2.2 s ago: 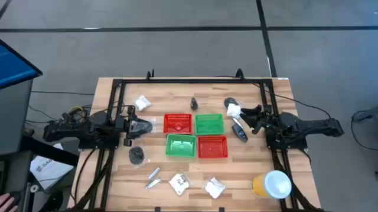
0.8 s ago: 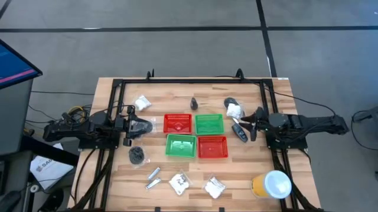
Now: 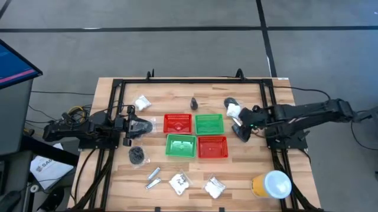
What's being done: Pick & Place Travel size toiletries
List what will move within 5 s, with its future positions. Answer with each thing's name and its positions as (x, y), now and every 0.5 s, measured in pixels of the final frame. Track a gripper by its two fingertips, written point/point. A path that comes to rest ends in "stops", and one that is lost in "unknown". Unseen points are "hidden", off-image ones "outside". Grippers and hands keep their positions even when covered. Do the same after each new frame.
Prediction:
robot's right gripper: (238, 128)/(242, 121) (238, 134)/(242, 126) (237, 136)/(241, 128) (235, 137)/(239, 129) (235, 136)/(238, 130) (237, 137)/(239, 130) (233, 136)/(234, 128) (216, 145)/(217, 136) (211, 151)/(212, 143) stops

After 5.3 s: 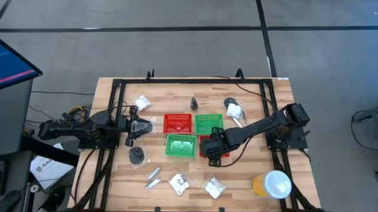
robot's right gripper: (210, 153)/(211, 144) (209, 170)/(208, 161) (212, 191)/(211, 181) (212, 194)/(211, 186) (212, 194)/(211, 187) (212, 191)/(211, 185) (212, 188)/(211, 183) (212, 185)/(212, 185) (210, 189)/(210, 189) (212, 183)/(212, 183) (211, 168)/(211, 168)

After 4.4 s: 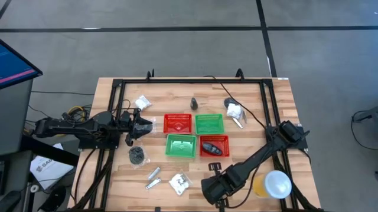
clear bag of white toiletries: hidden hidden hidden (212, 143) (211, 136) (211, 129) (210, 124) stops
robot's right gripper: (211, 185)/(211, 185) (212, 172)/(212, 172) (210, 156)/(210, 156) (208, 138)/(208, 138) (207, 124)/(207, 124) (211, 119)/(211, 119) (212, 118)/(212, 118) (212, 120)/(213, 117) (208, 118)/(208, 115) (215, 116)/(215, 113) (233, 110)/(235, 107)

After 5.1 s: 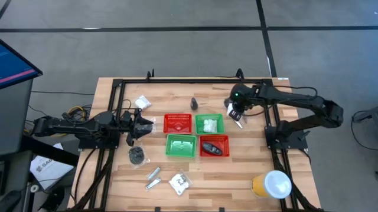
white toiletry packet: (234, 111) (234, 111) (234, 111) (234, 111) (234, 111) (234, 111) hidden (233, 112) (225, 115) (217, 115) (212, 116)
robot's right gripper: (234, 108)/(236, 106) (234, 111)/(237, 106) (232, 114)/(237, 107) (230, 114)/(235, 107) (233, 116)/(237, 110) (235, 114)/(235, 113) (238, 113)/(238, 113) (234, 115)/(234, 115) (225, 119)/(225, 119) (218, 118)/(218, 118) (213, 122)/(213, 122)

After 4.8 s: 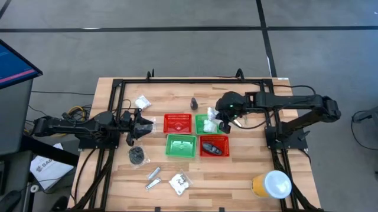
white toiletry packet: (214, 115) (210, 118) (207, 121) stops
robot's right gripper: (215, 118)/(215, 118) (209, 122)/(209, 122) (209, 122)/(210, 121) (209, 123)/(210, 120) (217, 122)/(218, 118) (225, 117)/(227, 113) (233, 121)/(235, 117) (234, 121)/(236, 118) (235, 123)/(238, 120) (234, 122)/(237, 119) (233, 121)/(236, 118)

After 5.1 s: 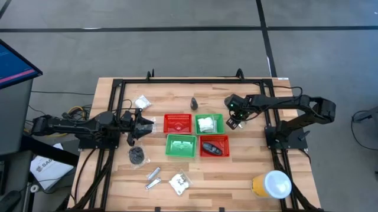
robot's left gripper: (154, 124)/(153, 131) (154, 124)/(153, 131) (154, 124)/(153, 131) (154, 124)/(153, 131) (154, 124)/(153, 131) (154, 124)/(153, 131) (154, 124)/(153, 131) (154, 124)/(153, 131) (154, 124)/(153, 131) (155, 123)/(153, 130) (163, 123)/(161, 131)
robot's right gripper: (233, 120)/(235, 118) (233, 121)/(236, 118) (234, 121)/(237, 118) (232, 122)/(235, 119) (231, 122)/(236, 117) (237, 122)/(242, 118) (236, 123)/(240, 120) (237, 121)/(239, 120) (236, 121)/(237, 120) (221, 121)/(221, 120) (205, 126)/(205, 124)

